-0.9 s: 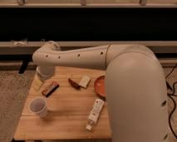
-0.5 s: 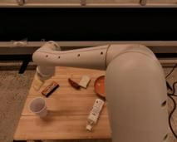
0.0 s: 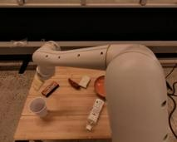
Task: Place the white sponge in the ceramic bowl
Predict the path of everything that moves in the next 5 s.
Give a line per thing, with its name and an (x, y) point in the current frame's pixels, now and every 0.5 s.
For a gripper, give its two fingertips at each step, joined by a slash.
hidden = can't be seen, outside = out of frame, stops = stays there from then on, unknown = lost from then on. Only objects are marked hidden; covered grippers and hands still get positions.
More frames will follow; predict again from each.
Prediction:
white sponge: (85, 81) (85, 81) (85, 81) (85, 81) (85, 81) (85, 81) (85, 81) (84, 81) (82, 81) (89, 78) (101, 81)
robot's right gripper: (37, 90)/(51, 76) (37, 90)/(51, 76) (37, 90)/(52, 76) (53, 84)/(67, 73) (68, 80)/(81, 71) (75, 81)/(88, 73) (78, 82)/(91, 75) (81, 82)/(88, 79) (81, 79)/(82, 78) (88, 75)/(89, 75) (98, 79)/(106, 77)

